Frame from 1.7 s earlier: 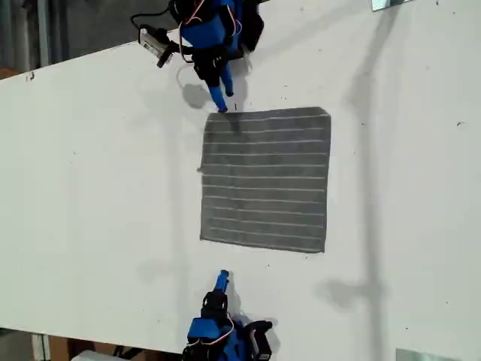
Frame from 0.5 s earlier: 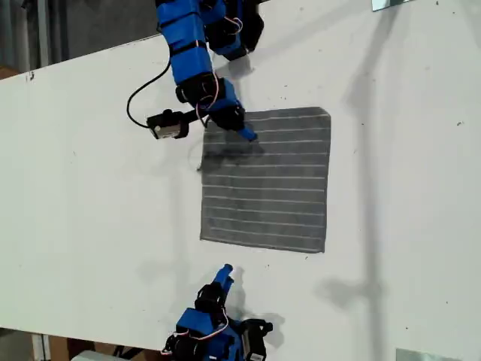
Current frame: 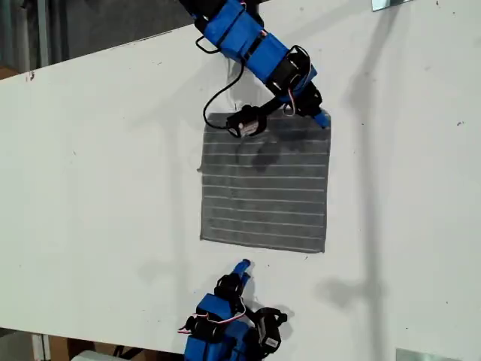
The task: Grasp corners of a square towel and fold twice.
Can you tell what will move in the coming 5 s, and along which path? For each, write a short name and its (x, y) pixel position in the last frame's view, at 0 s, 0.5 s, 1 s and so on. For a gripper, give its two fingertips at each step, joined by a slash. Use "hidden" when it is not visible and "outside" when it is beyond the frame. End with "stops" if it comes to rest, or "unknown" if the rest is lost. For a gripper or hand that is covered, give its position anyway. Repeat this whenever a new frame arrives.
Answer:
left gripper: (326, 126)/(314, 111) (335, 131)/(319, 115) (333, 130)/(318, 116) (329, 128)/(317, 116) (327, 126)/(316, 117) (327, 127)/(317, 120) (326, 127)/(318, 122) (326, 127)/(319, 123) (325, 128)/(319, 123) (322, 128)/(319, 124) (306, 132)/(303, 128)
right gripper: (247, 261)/(249, 275) (252, 260)/(254, 275) (270, 252)/(270, 265) (290, 243)/(287, 254) (306, 235)/(302, 245) (317, 231)/(312, 241) (328, 226)/(321, 237) (333, 223)/(325, 234) (330, 228)/(325, 236) (326, 233)/(323, 237) (312, 236)/(310, 240)

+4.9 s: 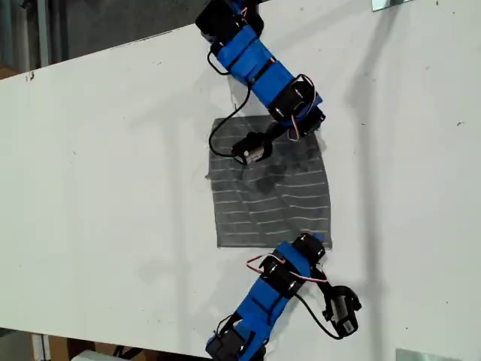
gray striped towel: (270, 183) (246, 183) (228, 183) (224, 185) (228, 185) (229, 183) (229, 183) (231, 180) (232, 179) (231, 172) (224, 161)
left gripper: (315, 131)/(312, 127) (250, 136)/(247, 131) (215, 135)/(212, 130) (215, 127)/(213, 121) (228, 121)/(227, 115) (232, 118)/(230, 113) (231, 122)/(227, 112) (227, 132)/(222, 108) (228, 135)/(222, 107) (227, 127)/(224, 116) (215, 124)/(213, 118)
right gripper: (321, 235)/(319, 240) (255, 238)/(254, 242) (215, 243)/(215, 247) (212, 247)/(213, 251) (227, 244)/(228, 248) (239, 239)/(239, 244) (240, 238)/(239, 244) (239, 236)/(237, 252) (238, 238)/(236, 258) (237, 243)/(236, 262) (234, 245)/(234, 262)

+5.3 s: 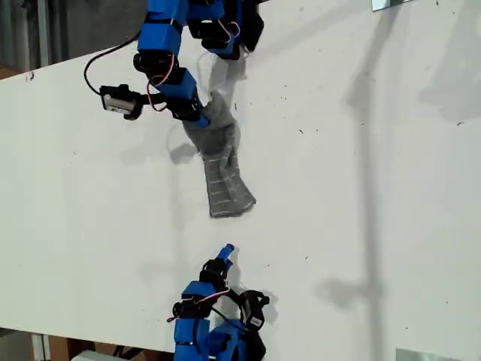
gray striped towel: (219, 155) (222, 194) (223, 217) (215, 174) (196, 118) (202, 122) (204, 129) (203, 129) (203, 129) (204, 129) (209, 131)
left gripper: (207, 124)/(205, 118) (200, 183)/(200, 177) (210, 200)/(208, 193) (194, 139)/(191, 133) (176, 85)/(178, 77) (186, 100)/(186, 93) (193, 137)/(193, 129) (201, 155)/(200, 137) (194, 154)/(189, 130) (191, 141)/(186, 119) (217, 140)/(211, 121)

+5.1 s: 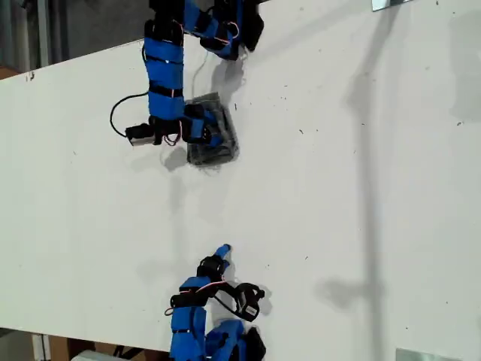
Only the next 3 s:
left gripper: (222, 141)/(215, 122) (222, 139)/(217, 118) (206, 115)/(207, 97) (214, 104)/(218, 91) (215, 108)/(224, 90) (229, 110)/(236, 91) (231, 110)/(238, 92)
right gripper: (228, 245)/(228, 262) (228, 245)/(228, 262) (228, 245)/(228, 262) (220, 253)/(224, 267) (212, 265)/(217, 276) (210, 269)/(216, 281) (214, 269)/(218, 281)

